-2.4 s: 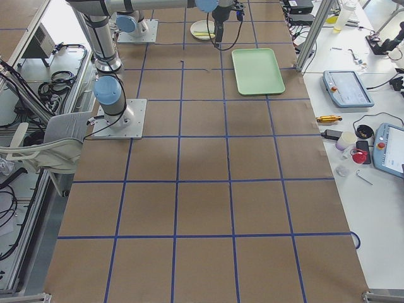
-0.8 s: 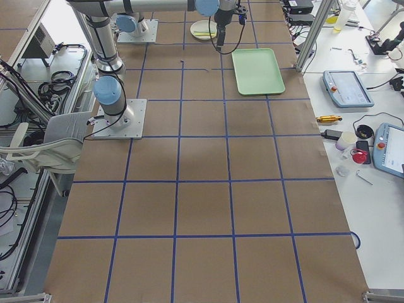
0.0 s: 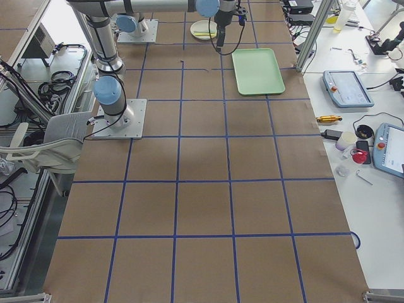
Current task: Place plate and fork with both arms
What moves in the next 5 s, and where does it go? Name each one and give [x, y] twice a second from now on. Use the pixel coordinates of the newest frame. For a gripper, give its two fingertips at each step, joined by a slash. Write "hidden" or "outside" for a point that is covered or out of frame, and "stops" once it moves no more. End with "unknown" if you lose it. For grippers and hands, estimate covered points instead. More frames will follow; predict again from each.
round cream plate: [204, 30] [204, 30] [204, 30] [204, 30] [204, 30] [204, 30] [204, 30] hidden hidden hidden [254, 42]
yellow plastic fork: [205, 34] [205, 34] [205, 34] [205, 34] [205, 34] [205, 34] [205, 34] hidden hidden hidden [254, 47]
pale green spoon: [201, 30] [201, 30] [201, 30] [201, 30] [201, 30] [201, 30] [201, 30] hidden hidden hidden [251, 44]
left gripper: [219, 51]/[219, 48] [219, 53]/[219, 50] [219, 54]/[219, 51] [219, 56]/[219, 53] [218, 57]/[218, 54] [217, 59]/[217, 56] [216, 60]/[216, 57] stops

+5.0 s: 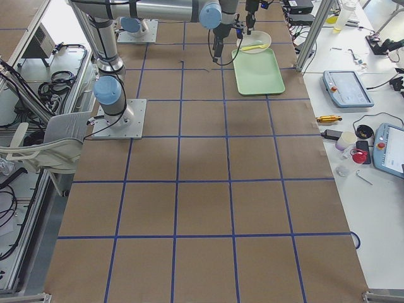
round cream plate: [254, 42] [253, 55] [253, 67] stops
yellow plastic fork: [254, 47] [253, 60] [253, 72] stops
pale green spoon: [251, 44] [250, 56] [249, 68] stops
left gripper: [215, 62]/[215, 59] [215, 62]/[215, 59] [215, 63]/[215, 59] [225, 64]/[225, 61] [241, 65]/[241, 62] [253, 67]/[253, 64] [257, 69]/[257, 66] [257, 71]/[257, 68] [256, 73]/[256, 70] stops
right gripper: [249, 35]/[249, 33] [249, 46]/[249, 43] [250, 56]/[250, 53] [253, 47]/[253, 44] outside outside [227, 10]/[227, 8] [227, 11]/[227, 8] stops

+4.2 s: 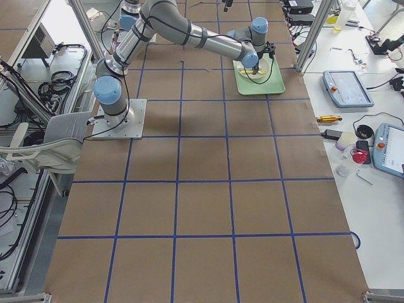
yellow plastic fork: [253, 72] [253, 72] [253, 72] [254, 72] [256, 72] [258, 72] [257, 78] [256, 82] stops
left gripper: [255, 74]/[255, 71] [255, 74]/[255, 71] [255, 73]/[255, 71] [256, 73]/[256, 71] [258, 73]/[258, 71] [260, 73]/[260, 71] [259, 79]/[259, 77] [252, 77]/[252, 75] [242, 68]/[242, 66] [232, 59]/[232, 56] [223, 53]/[223, 50]

